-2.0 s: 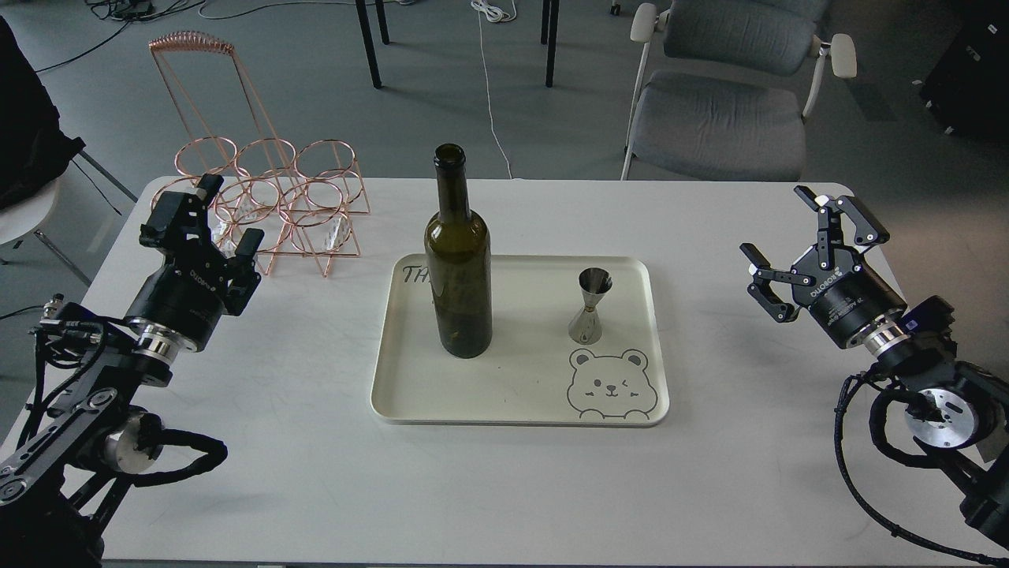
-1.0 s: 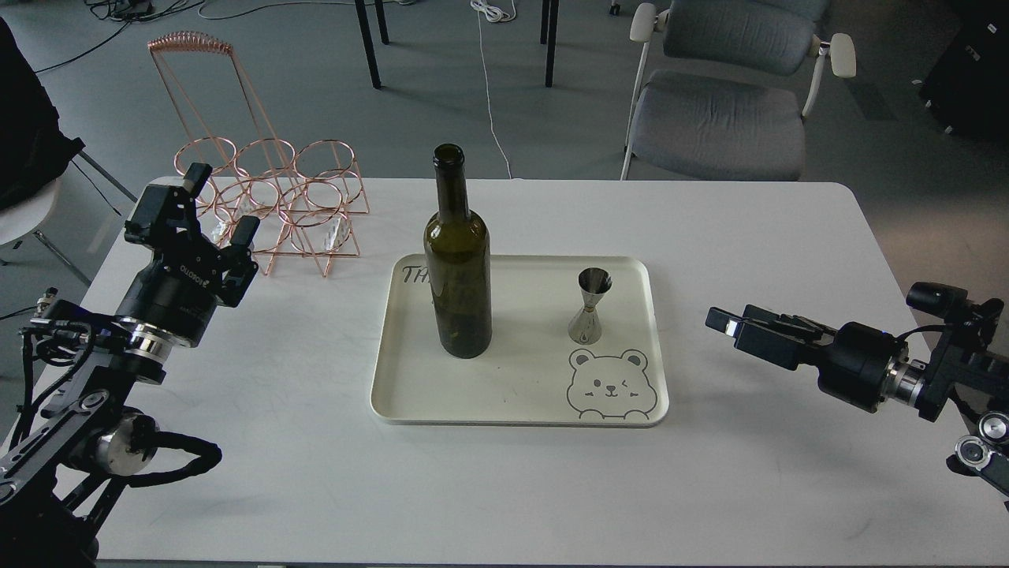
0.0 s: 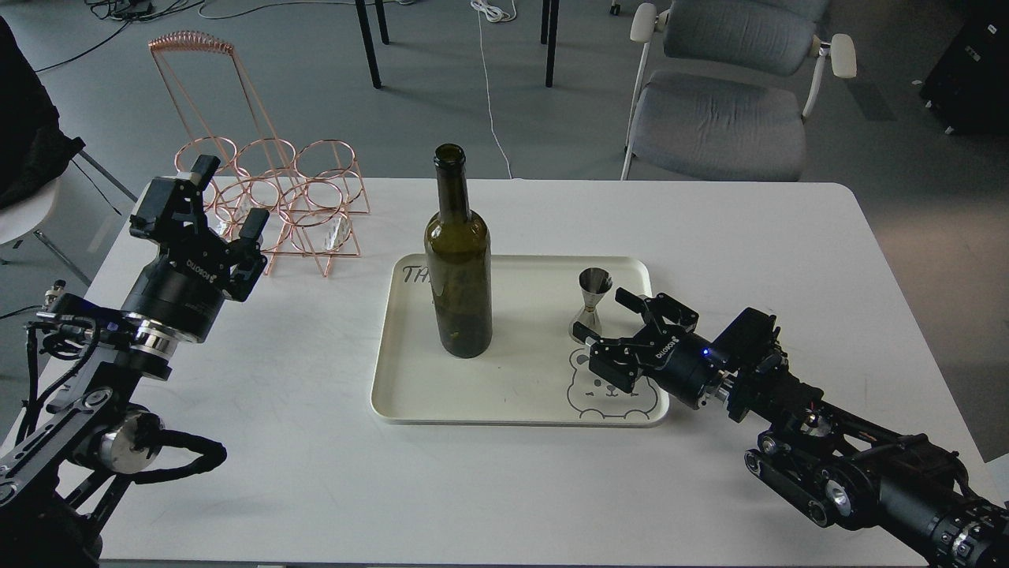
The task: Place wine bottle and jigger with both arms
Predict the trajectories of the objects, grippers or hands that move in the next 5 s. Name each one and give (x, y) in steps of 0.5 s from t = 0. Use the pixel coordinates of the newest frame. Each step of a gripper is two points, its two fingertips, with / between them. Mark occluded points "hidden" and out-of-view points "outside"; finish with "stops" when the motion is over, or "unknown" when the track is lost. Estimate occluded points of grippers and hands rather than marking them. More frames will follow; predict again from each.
steel jigger: (590, 305) (584, 307) (593, 295) (689, 240) (811, 289) (825, 300) (802, 303) stops
robot's left gripper: (209, 157)/(259, 205) (209, 155)/(260, 204) (210, 153)/(261, 201) (212, 151)/(264, 199) (217, 153)/(268, 201) (215, 152)/(266, 201) (214, 151)/(266, 199) (214, 150)/(266, 199) (218, 151)/(270, 200) (218, 136)/(269, 186) (346, 200)/(321, 194)
robot's right gripper: (575, 327)/(609, 299) (565, 311)/(579, 299) (570, 301)/(579, 294) (694, 228)/(706, 221) (812, 286)/(824, 283) (813, 297)/(827, 296) (783, 296)/(803, 292) (783, 314)/(829, 303) (842, 316)/(885, 313) (789, 80)/(768, 142) (779, 96)/(737, 163)

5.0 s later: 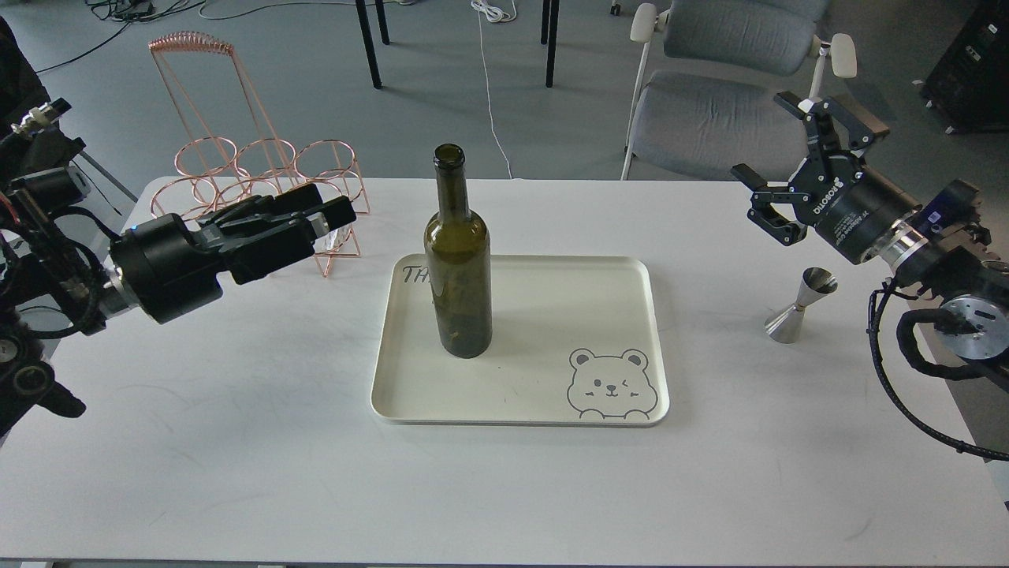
dark green wine bottle: (459, 262) (459, 262) (459, 262) (459, 262) (459, 262) (462, 240) (379, 95) (307, 88) (271, 97) (279, 109) (282, 120)
robot's left gripper: (348, 202)/(321, 193) (445, 227)/(406, 166) (479, 225)/(440, 173) (492, 215)/(456, 171) (488, 195)/(468, 170) (487, 159)/(481, 152) outside outside outside outside outside
robot's right gripper: (780, 96)/(737, 163) (784, 89)/(737, 158) (782, 89)/(736, 158) (780, 98)/(735, 166) (775, 104)/(732, 171) (775, 104)/(732, 171) (770, 105)/(727, 172) (763, 114)/(724, 180) stops

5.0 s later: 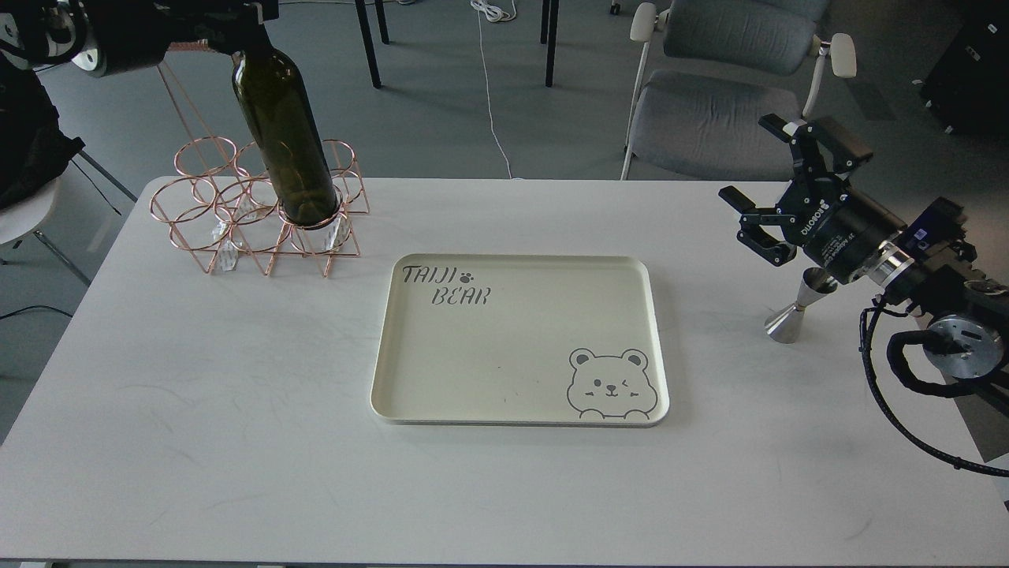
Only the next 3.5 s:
dark green wine bottle: (282, 120) (290, 142) (296, 161) (301, 173) stops
robot's left gripper: outside (278, 28)/(265, 24) (290, 62)/(273, 57) (303, 75)/(273, 66) (309, 58)/(254, 43) outside outside unknown
robot's right gripper: (765, 119)/(725, 186) (765, 121)/(726, 187) (764, 130)/(725, 195) (763, 130)/(724, 196) (764, 130)/(725, 196) (742, 135)/(703, 198) (773, 150)/(720, 203) unknown

